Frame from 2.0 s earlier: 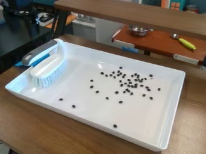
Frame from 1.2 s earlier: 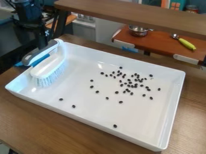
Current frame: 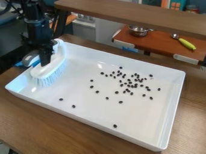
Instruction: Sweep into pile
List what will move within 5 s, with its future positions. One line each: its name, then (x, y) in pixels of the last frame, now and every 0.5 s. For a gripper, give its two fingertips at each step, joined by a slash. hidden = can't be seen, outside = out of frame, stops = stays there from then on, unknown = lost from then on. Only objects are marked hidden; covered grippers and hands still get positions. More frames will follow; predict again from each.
white scrub brush with gray handle: (47, 63) (49, 64) (62, 71) (88, 80) (119, 91) (140, 98) (117, 77) (86, 58) (70, 55) (73, 58) (87, 65)
black beans: (125, 85) (125, 85) (125, 85) (126, 85) (133, 88) (142, 92) stops
black robot gripper: (33, 60)/(45, 66) (36, 62)/(46, 66) (48, 69)/(60, 74) (74, 79)/(87, 84) (107, 91)/(122, 95) (128, 98)/(146, 102) (103, 74)/(120, 78) (71, 56)/(88, 59) (56, 53)/(72, 56) (60, 55)/(75, 58) (76, 63)/(91, 66)

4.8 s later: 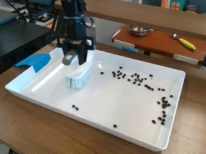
white scrub brush with gray handle: (79, 63) (101, 68) (128, 76) (152, 83) (157, 87) (96, 51) (42, 37) (40, 58) (66, 76) (91, 86) (99, 91)
black beans: (142, 92) (143, 92) (151, 95) (160, 99) (163, 102) (161, 102) stops
black robot gripper: (67, 61)/(82, 64) (90, 66)/(104, 69) (119, 75)/(134, 78) (145, 82)/(161, 85) (148, 85)/(165, 89) (83, 46)/(97, 49) (24, 32)/(35, 35) (22, 55)/(33, 60) (52, 74)/(64, 80) (79, 86)/(92, 92) (88, 91)/(102, 96)

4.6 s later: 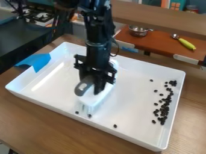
white scrub brush with gray handle: (96, 88) (100, 91) (105, 95) (110, 98) (122, 99) (136, 100) (132, 87) (104, 60) (97, 60) (94, 66) (96, 72)
black robot gripper: (84, 88)/(97, 94) (89, 91)/(103, 97) (94, 94)/(109, 99) (98, 97)/(115, 101) (111, 98)/(129, 102) (126, 99)/(145, 102) (123, 86)/(142, 87) (91, 56)/(109, 58) (85, 58)/(100, 62) (83, 64)/(97, 69) (86, 70)/(99, 75)

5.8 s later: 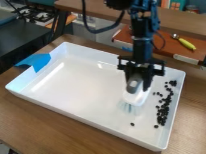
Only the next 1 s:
white scrub brush with gray handle: (137, 88) (139, 87) (102, 75)
black robot gripper: (129, 87)/(145, 91) (128, 85)/(146, 89) (87, 73)/(104, 78)

